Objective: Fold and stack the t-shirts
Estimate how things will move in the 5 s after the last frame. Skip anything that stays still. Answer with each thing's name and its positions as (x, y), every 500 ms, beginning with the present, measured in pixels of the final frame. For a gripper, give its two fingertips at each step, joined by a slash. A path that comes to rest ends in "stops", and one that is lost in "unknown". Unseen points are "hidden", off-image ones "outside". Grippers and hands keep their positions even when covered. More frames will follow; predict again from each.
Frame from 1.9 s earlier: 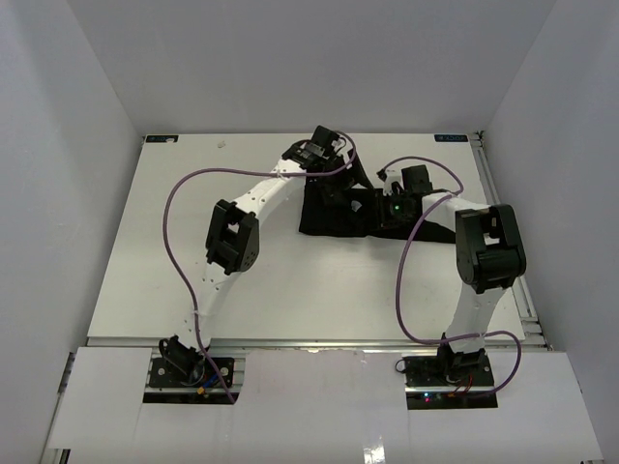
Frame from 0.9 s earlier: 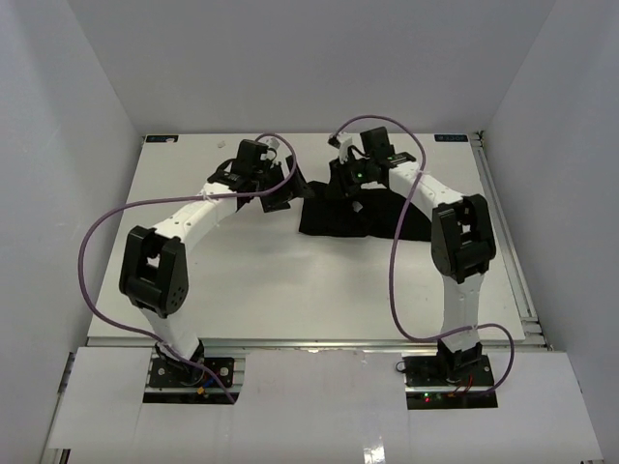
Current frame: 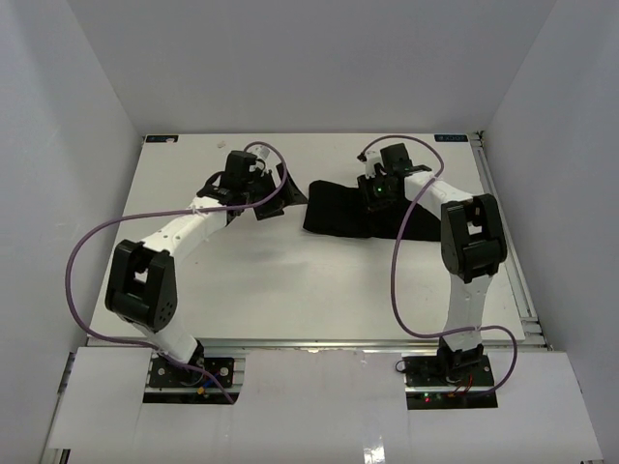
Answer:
robot's left gripper: (284, 211)/(307, 201) (296, 208)/(316, 200) (317, 210)/(333, 207) (320, 220)/(335, 217) (318, 227)/(333, 223) (318, 226)/(334, 223) (319, 226)/(334, 223) (318, 226)/(335, 221) (306, 179)/(327, 174) (253, 182)/(271, 170) (254, 186)/(271, 174)
robot's right gripper: (358, 212)/(362, 211) (378, 206)/(382, 205) (347, 191)/(351, 189) (358, 201)/(361, 200) (372, 194)/(376, 194) (358, 195)/(361, 193) (357, 224)/(360, 224) (372, 220)/(376, 218) (440, 202)/(466, 200) (453, 214)/(478, 212) (445, 216)/(468, 214)

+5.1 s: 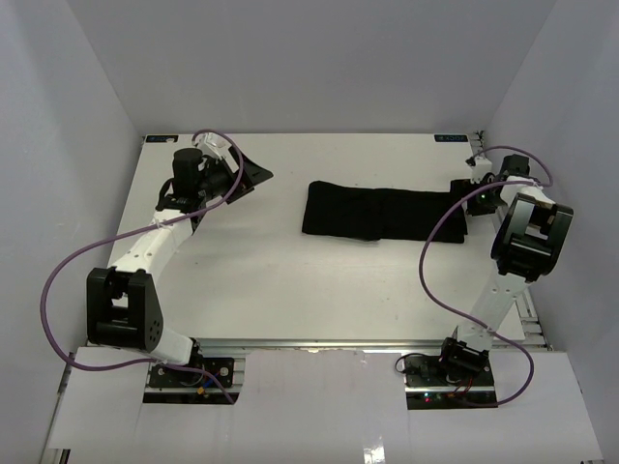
black t-shirt: (381, 213) (381, 213) (378, 210) (375, 207) (365, 206) (354, 207) (348, 208) stops
robot's left gripper: (254, 187)/(272, 174) (256, 195)/(273, 181) (265, 198)/(281, 185) (288, 201)/(308, 193) (284, 205)/(305, 197) (276, 211)/(298, 204) (269, 222)/(292, 214) (263, 229)/(287, 220) (258, 225)/(283, 217) (282, 203)/(293, 200) (323, 185)/(327, 183)
robot's right gripper: (441, 215)/(464, 213) (430, 214)/(446, 213) (437, 219)/(439, 219) (441, 188)/(443, 188) (375, 177)/(376, 177) (343, 193)/(345, 193) (334, 194)/(336, 194) (313, 199)/(334, 195) (292, 194)/(310, 185) (356, 186)/(363, 181) (355, 212)/(358, 212)

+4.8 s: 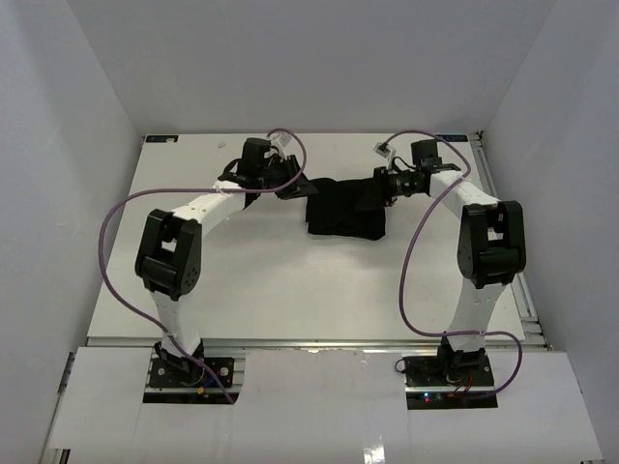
robot's left gripper: (311, 192)/(316, 190) (331, 184)/(335, 181) (333, 191)/(337, 188) (330, 188)/(335, 185) (337, 169)/(342, 167) (355, 218)/(360, 215) (346, 242)/(350, 239) (344, 243)/(348, 240) (345, 201)/(349, 199) (342, 202)/(347, 199) (340, 203)/(344, 200)
robot's right gripper: (355, 207)/(358, 206) (355, 218)/(359, 218) (356, 232)/(360, 233) (364, 236)/(368, 235) (367, 187)/(371, 186) (364, 190)/(367, 192) (364, 196)/(368, 199) (371, 193)/(376, 195) (384, 179)/(388, 180) (366, 223)/(369, 224) (367, 246)/(370, 247)

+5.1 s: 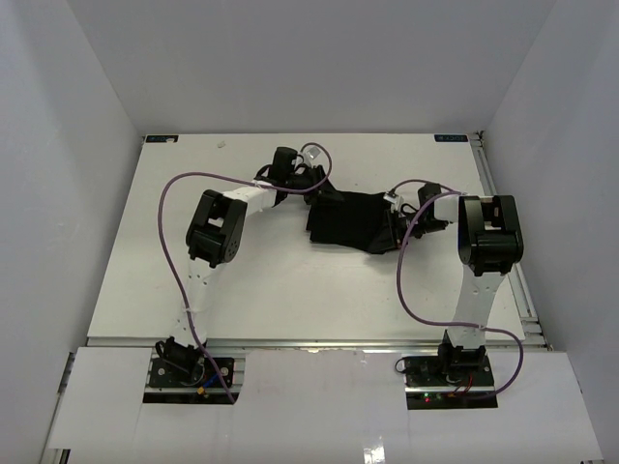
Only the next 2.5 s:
robot's left gripper: (339, 203)/(343, 200) (332, 200)/(336, 195) (316, 164)/(325, 158) (307, 202)/(315, 196) (292, 197)/(306, 191) (259, 180)/(282, 179)
robot's right gripper: (367, 250)/(370, 251) (372, 255)/(375, 256) (380, 215)/(383, 212) (348, 230)/(350, 230) (350, 229)/(353, 228) (386, 184)/(408, 160)

